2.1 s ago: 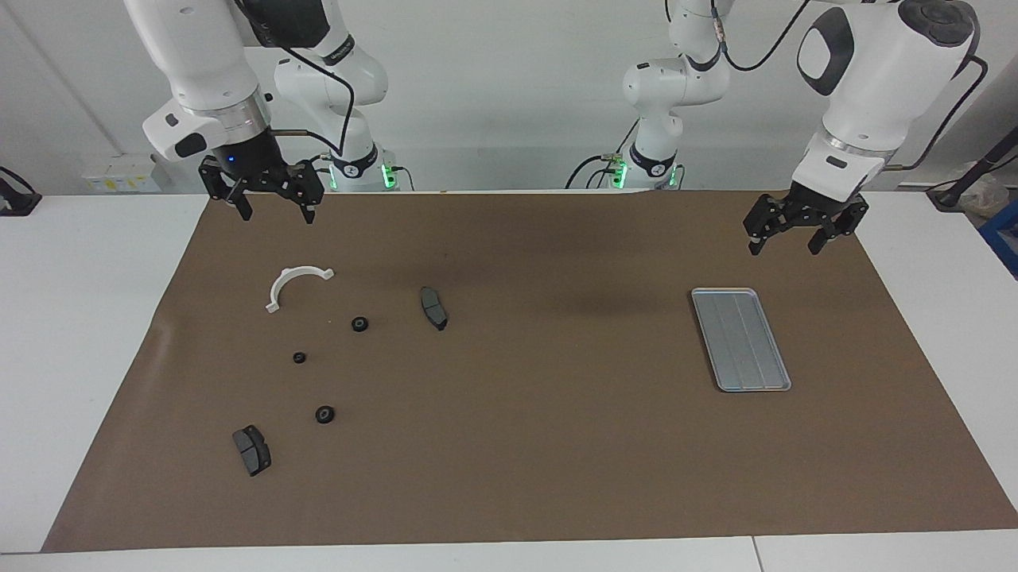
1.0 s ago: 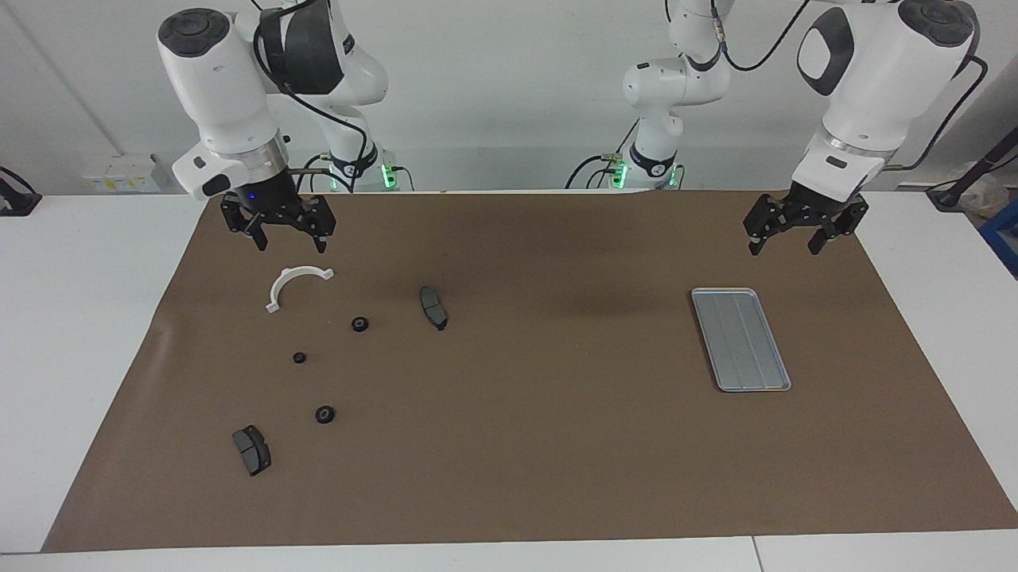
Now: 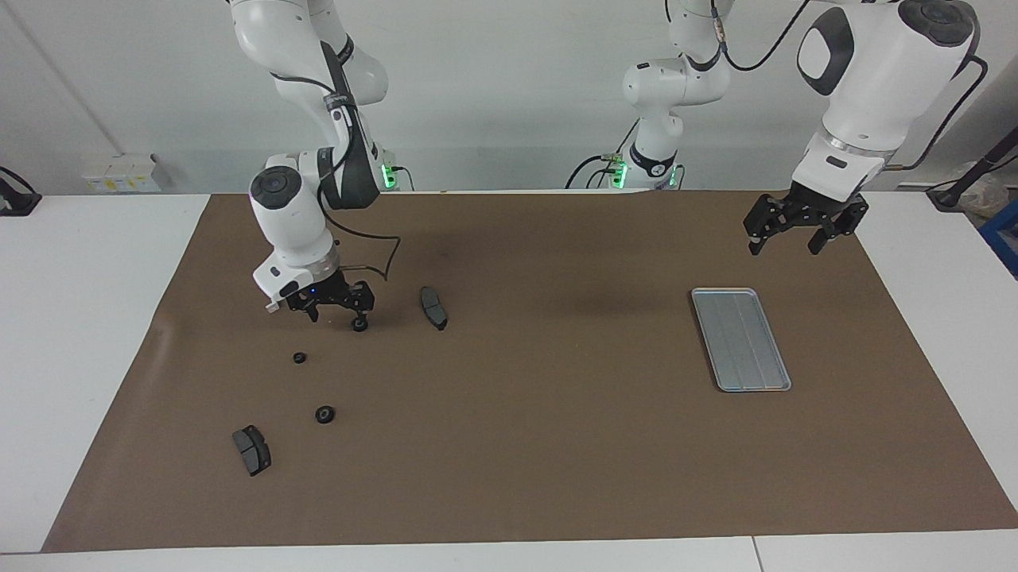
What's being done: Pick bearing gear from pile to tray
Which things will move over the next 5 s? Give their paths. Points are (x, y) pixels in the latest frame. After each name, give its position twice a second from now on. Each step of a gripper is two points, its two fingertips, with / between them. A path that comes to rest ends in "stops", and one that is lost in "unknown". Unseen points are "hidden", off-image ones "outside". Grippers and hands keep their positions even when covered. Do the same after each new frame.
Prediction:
black bearing gear: (359, 324) (359, 324) (359, 324) (367, 324) (375, 326) (444, 324) (524, 333) (556, 337) stops
robot's right gripper: (317, 318)/(361, 319) (336, 326)/(378, 325) (346, 329)/(377, 328) (363, 328)/(378, 327) (366, 329)/(382, 329) (435, 324)/(450, 327) (520, 335)/(535, 339) (547, 337)/(561, 342) (549, 328)/(572, 334) (527, 334)/(566, 345) (453, 357)/(497, 366)

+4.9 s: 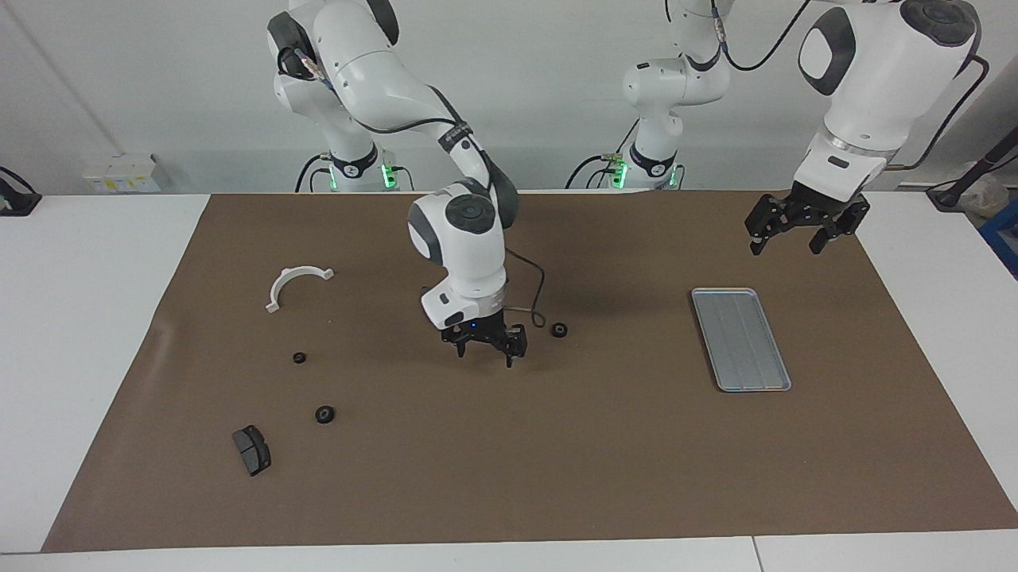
black bearing gear: (324, 415) (324, 415) (324, 415) (324, 415) (324, 415) (330, 416) (359, 403) (374, 384) (386, 368) (400, 355) (409, 358)
robot's left gripper: (759, 250)/(815, 248) (684, 264)/(737, 263) (589, 311)/(637, 308) (554, 325)/(597, 324) (550, 325)/(592, 325) (551, 327)/(588, 327) (549, 332)/(585, 333) (542, 339)/(578, 340) (539, 331)/(571, 332) (545, 328)/(570, 329) (550, 327)/(565, 327)
robot's right gripper: (463, 355)/(507, 365) (383, 377)/(430, 381) (318, 388)/(366, 387) (307, 403)/(354, 403) (309, 415)/(343, 415) (321, 418)/(338, 418) (352, 403)/(370, 403) (365, 385)/(383, 386) (378, 357)/(397, 358) (391, 353)/(409, 354) (402, 359)/(420, 359)

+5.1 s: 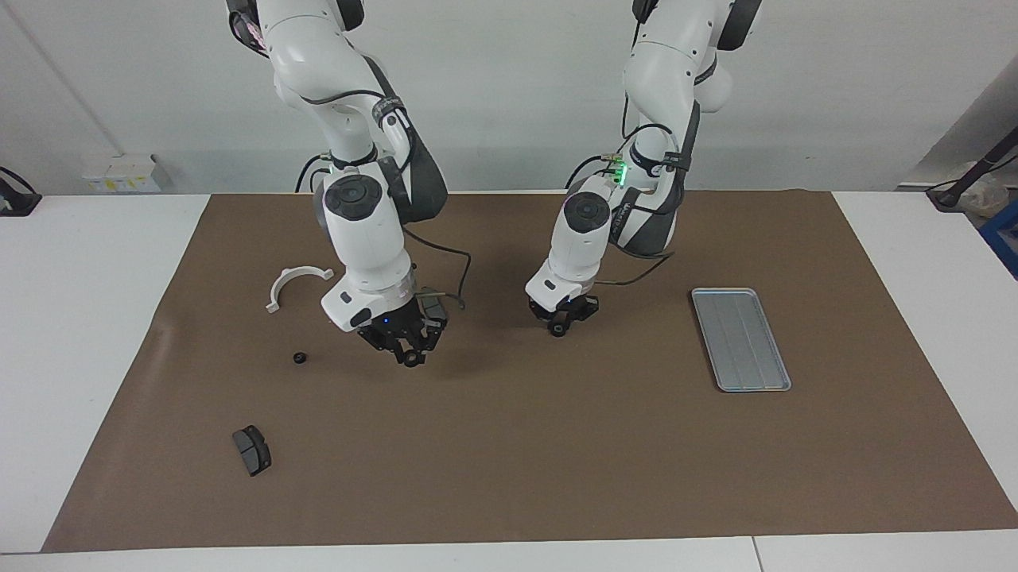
black bearing gear: (558, 331) (627, 351) (726, 348) (749, 343) stops
black bearing gear: (410, 359) (468, 346) (527, 340) (551, 340) (553, 340) (553, 340) (553, 340) (553, 340) (553, 340) (571, 347) (681, 351)
robot's left gripper: (550, 327)/(565, 328) (615, 348)/(631, 346) (742, 339)/(758, 340) (733, 334)/(758, 338) (687, 345)/(725, 346) (592, 352)/(627, 350) (540, 348)/(570, 348) (542, 346)/(568, 346) (547, 340)/(563, 339) (558, 345)/(574, 344) (679, 353)/(697, 352)
robot's right gripper: (402, 360)/(420, 360) (457, 348)/(474, 349) (528, 341)/(544, 343) (544, 340)/(560, 341) (535, 335)/(573, 338) (454, 353)/(499, 359) (365, 352)/(412, 353) (301, 357)/(348, 354) (282, 356)/(328, 354) (285, 360)/(321, 359) (301, 361)/(312, 361)

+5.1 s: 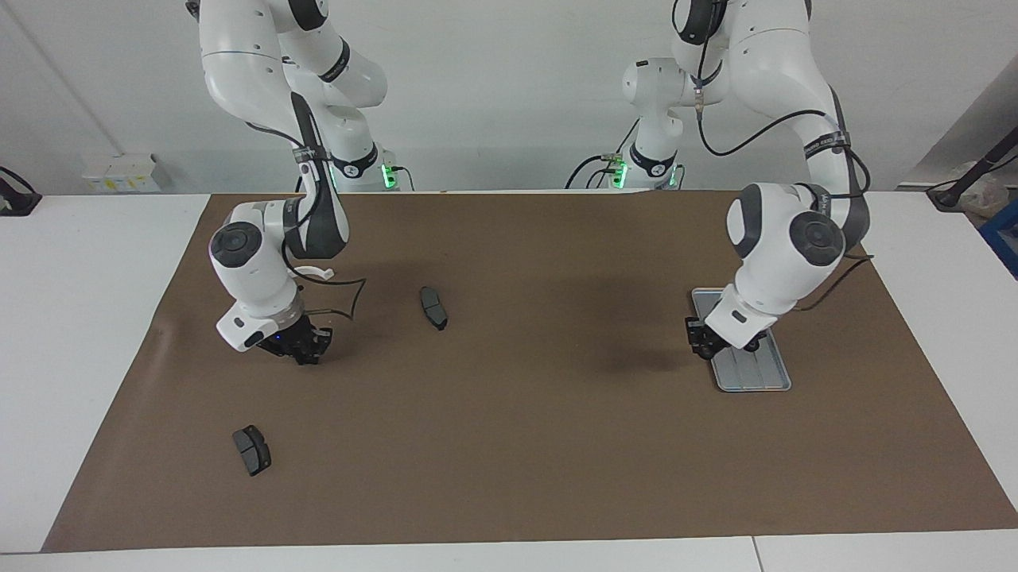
black bearing gear: (703, 351) (726, 336) stops
small black bearing gear: (307, 361) (376, 354) (472, 343) (524, 337) (539, 335) (539, 335) (539, 335) (539, 335) (539, 335) (539, 335) (551, 341)
robot's left gripper: (698, 349)/(715, 350) (729, 328)/(746, 332) (721, 327)/(755, 334) (681, 335)/(716, 338) (644, 343)/(677, 341) (577, 352)/(605, 350) (536, 343)/(562, 343) (533, 339)/(556, 339) (529, 336)/(550, 336) stops
robot's right gripper: (302, 361)/(314, 361) (368, 357)/(379, 358) (475, 340)/(485, 344) (528, 338)/(538, 342) (512, 338)/(543, 349) (421, 348)/(464, 359) (332, 330)/(381, 337) (274, 261)/(334, 262) (248, 240)/(309, 241) (246, 237)/(307, 239) (243, 217)/(304, 219)

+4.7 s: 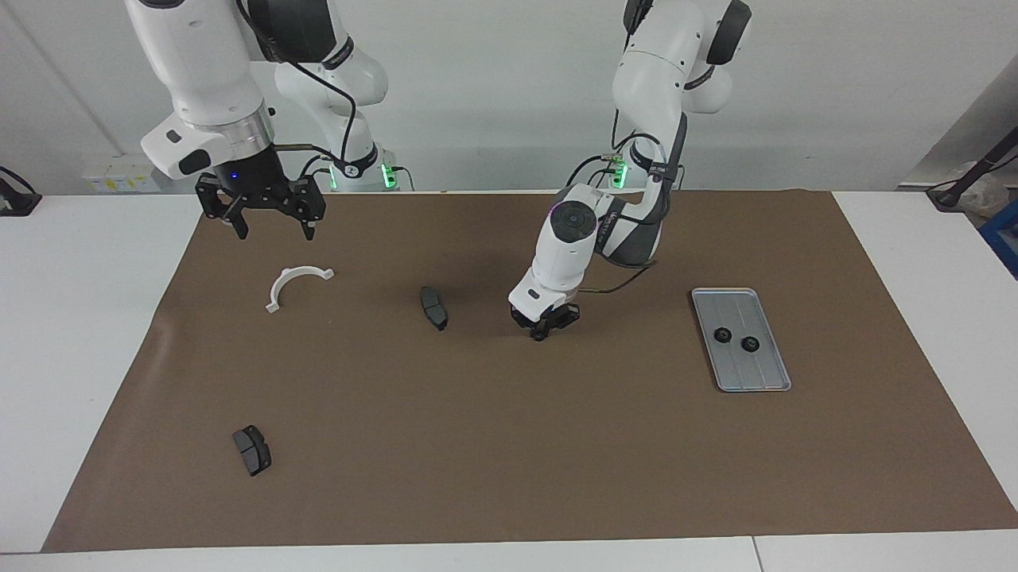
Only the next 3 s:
small black bearing gear: (539, 335) (561, 346) (701, 345) (754, 321) stops
robot's left gripper: (532, 335)/(543, 335) (555, 344)/(566, 344) (697, 342)/(709, 343) (751, 319)/(762, 322) (737, 311)/(779, 322) (766, 290)/(819, 301) (776, 222)/(835, 229)
robot's right gripper: (246, 234)/(307, 235) (240, 210)/(301, 212) stops

